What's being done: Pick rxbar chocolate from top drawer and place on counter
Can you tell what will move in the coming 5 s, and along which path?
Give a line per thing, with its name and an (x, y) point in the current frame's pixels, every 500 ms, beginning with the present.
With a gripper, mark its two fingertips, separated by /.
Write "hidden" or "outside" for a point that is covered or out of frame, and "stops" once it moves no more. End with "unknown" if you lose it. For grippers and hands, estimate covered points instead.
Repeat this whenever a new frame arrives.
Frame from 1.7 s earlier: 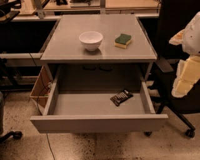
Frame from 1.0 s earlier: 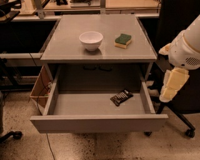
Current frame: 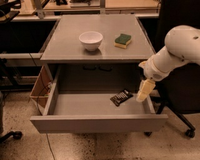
black rxbar chocolate bar: (122, 97) (122, 97) (122, 97) (122, 97) (122, 97) (121, 97) (121, 97) (122, 95) (126, 92) (135, 78) (138, 62)
robot gripper with yellow fingers: (138, 100)/(139, 65) (130, 103)/(134, 71) (124, 105)/(129, 76) (120, 107)/(126, 81) (118, 108)/(126, 85) (117, 106)/(124, 89) (117, 102)/(121, 92) (119, 100)/(121, 91) (123, 97)/(126, 88) (132, 84)/(135, 74) (136, 68)/(138, 57)

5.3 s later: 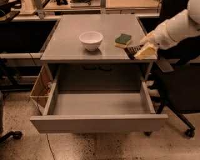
black rxbar chocolate bar: (138, 52) (123, 85) (118, 96) stops
robot gripper with yellow fingers: (136, 58)/(138, 47) (132, 52)/(131, 48) (130, 52)/(128, 49) (131, 60)/(131, 52) (128, 78)/(132, 55) (124, 91)/(130, 65) (120, 103)/(127, 74) (117, 106)/(125, 78) (115, 107)/(124, 81) (113, 108)/(122, 85) (112, 105)/(117, 92)

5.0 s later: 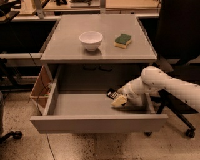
black rxbar chocolate bar: (117, 97) (117, 100) (120, 98) (126, 88) (132, 77) (135, 66) (133, 54) (130, 50) (127, 50) (127, 51) (127, 53)
robot gripper with yellow fingers: (112, 105)/(117, 92) (115, 101)/(114, 96) (120, 95)/(118, 93) (126, 85)/(124, 82) (132, 74)/(130, 72) (135, 63)/(134, 60) (134, 52)/(132, 49) (129, 47)/(128, 44) (127, 46)/(125, 44) (126, 49)/(126, 43) (126, 53)/(128, 37)

